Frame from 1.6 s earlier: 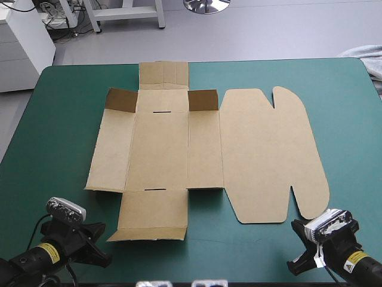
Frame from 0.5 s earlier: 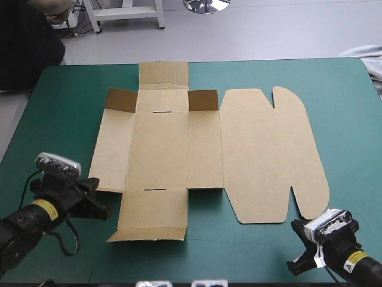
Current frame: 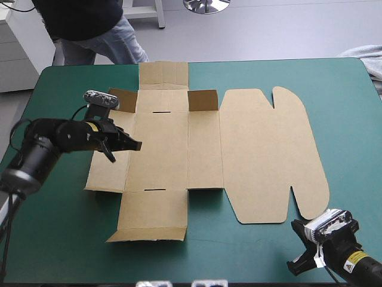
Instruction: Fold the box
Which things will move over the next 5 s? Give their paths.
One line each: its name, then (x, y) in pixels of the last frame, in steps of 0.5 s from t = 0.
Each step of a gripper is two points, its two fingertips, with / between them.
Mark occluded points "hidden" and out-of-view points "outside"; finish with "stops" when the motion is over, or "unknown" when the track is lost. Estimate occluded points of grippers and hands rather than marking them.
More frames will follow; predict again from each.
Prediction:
brown cardboard box: (207, 152) (207, 152) (207, 152) (207, 152) (207, 152) (209, 152) (211, 153) (214, 151) (222, 156) (221, 169) (212, 178)
left gripper: (124, 133)/(123, 136) (104, 140)/(99, 149) (89, 147)/(81, 160) (99, 151)/(90, 162) (114, 154)/(105, 163) (123, 157)/(117, 162) (124, 156)/(121, 158) (128, 137)/(126, 139) (143, 113)/(141, 113) (164, 106)/(162, 103) (179, 109)/(178, 104)
right gripper: (292, 224)/(295, 221) (292, 224)/(295, 221) (292, 224)/(295, 221) (292, 224)/(295, 221) (292, 224)/(295, 221) (292, 224)/(295, 221) (292, 224)/(295, 221) (292, 223)/(295, 220) (293, 216)/(295, 212) (294, 206)/(297, 202) (296, 202)/(299, 198)

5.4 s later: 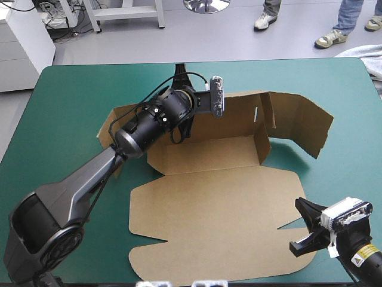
brown cardboard box: (213, 187) (200, 187) (200, 187) (200, 187) (200, 188) (200, 189) (196, 190) stops
left gripper: (182, 111)/(181, 107) (170, 115)/(169, 111) (169, 118)/(168, 114) (169, 118)/(168, 114) (170, 118)/(169, 114) (171, 118)/(169, 114) (171, 118)/(169, 114) (173, 118)/(171, 114) stops
right gripper: (296, 203)/(299, 199) (293, 194)/(296, 190) (283, 136)/(286, 132) (273, 78)/(275, 74) (265, 86)/(267, 83) (261, 99)/(262, 96) (259, 109)/(260, 106) (261, 125)/(262, 122) (265, 140)/(265, 137) (260, 142)/(260, 138) (249, 147)/(258, 137)

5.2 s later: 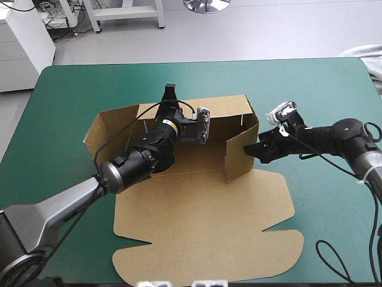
brown cardboard box: (194, 190) (194, 190) (194, 191) (206, 193) (217, 195) (222, 194) (229, 196) (238, 201) (238, 197) (233, 190) (226, 187)
left gripper: (174, 117)/(173, 113) (174, 118)/(173, 113) (175, 120)/(174, 114) (183, 132)/(182, 115) (192, 143)/(192, 119) (199, 149)/(198, 124) (149, 124)/(149, 106) (76, 108)/(80, 100) (73, 109)/(76, 105) (73, 106)/(76, 103) (73, 106)/(76, 103)
right gripper: (244, 149)/(258, 137) (243, 143)/(255, 134) (242, 138)/(252, 131) (244, 132)/(252, 126) (247, 127)/(254, 121) (247, 122)/(254, 117) (248, 120)/(254, 115) (254, 126)/(260, 121) (261, 121)/(266, 117) (257, 112)/(262, 110) (250, 111)/(258, 108)

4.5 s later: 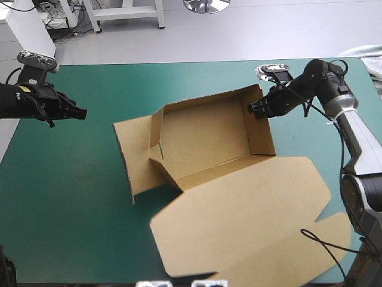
brown cardboard box: (233, 190) (225, 187) (218, 185) (216, 184) (214, 185) (210, 181) (232, 146) (232, 131) (223, 129) (236, 128) (242, 129)
left gripper: (73, 106)/(76, 103) (73, 106)/(76, 103) (73, 106)/(76, 103) (73, 106)/(76, 103) (73, 105)/(76, 102) (73, 105)/(76, 102) (57, 102)/(57, 99) (70, 116)/(70, 114) (115, 121)/(115, 118) (155, 106)/(155, 103) (166, 99)/(166, 96)
right gripper: (257, 112)/(262, 109) (250, 111)/(258, 108) (243, 111)/(254, 107) (235, 126)/(251, 120) (237, 132)/(246, 126) (236, 125)/(242, 121) (276, 82)/(281, 79) (292, 65)/(298, 62) (290, 63)/(295, 61) (293, 65)/(298, 62) (293, 65)/(299, 63)

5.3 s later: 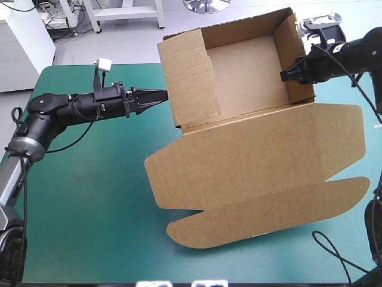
brown cardboard box: (248, 131) (243, 143) (243, 143) (238, 143) (230, 141) (230, 141) (230, 142) (224, 135) (224, 128) (230, 131) (236, 134)
left gripper: (169, 96)/(169, 93) (171, 96)/(171, 92) (174, 104)/(174, 100) (173, 86)/(171, 80) (135, 88)/(136, 84) (53, 93)/(53, 90) (40, 93)/(40, 91) (77, 115)/(77, 112) (126, 108)/(126, 105) (140, 98)/(140, 95) (154, 89)/(154, 86)
right gripper: (294, 66)/(300, 63) (282, 74)/(287, 72) (278, 77)/(284, 74) (278, 75)/(284, 73) (278, 75)/(284, 73) (278, 75)/(284, 73) (278, 75)/(284, 73) (281, 70)/(287, 68) (288, 66)/(293, 63) (286, 67)/(292, 64) (285, 68)/(290, 65)

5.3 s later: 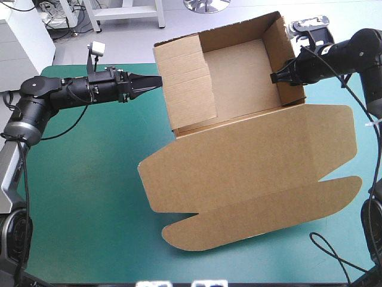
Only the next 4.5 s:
brown cardboard box: (240, 136) (235, 129) (228, 123) (214, 126) (217, 149) (216, 168) (211, 180) (213, 182) stops
left gripper: (164, 83)/(164, 80) (171, 82)/(163, 85) (176, 81)/(161, 90) (163, 78)/(149, 87) (162, 92)/(152, 96) (162, 106)/(154, 108) (162, 116)/(156, 117) (163, 127)/(152, 125) (167, 125)/(151, 124) (130, 119)/(117, 123)
right gripper: (284, 68)/(289, 66) (279, 65)/(284, 63) (273, 63)/(278, 60) (261, 65)/(267, 64) (257, 85)/(262, 84) (250, 106)/(256, 105) (246, 126)/(252, 124) (243, 132)/(264, 129) (240, 122)/(267, 118) (241, 114)/(256, 111)

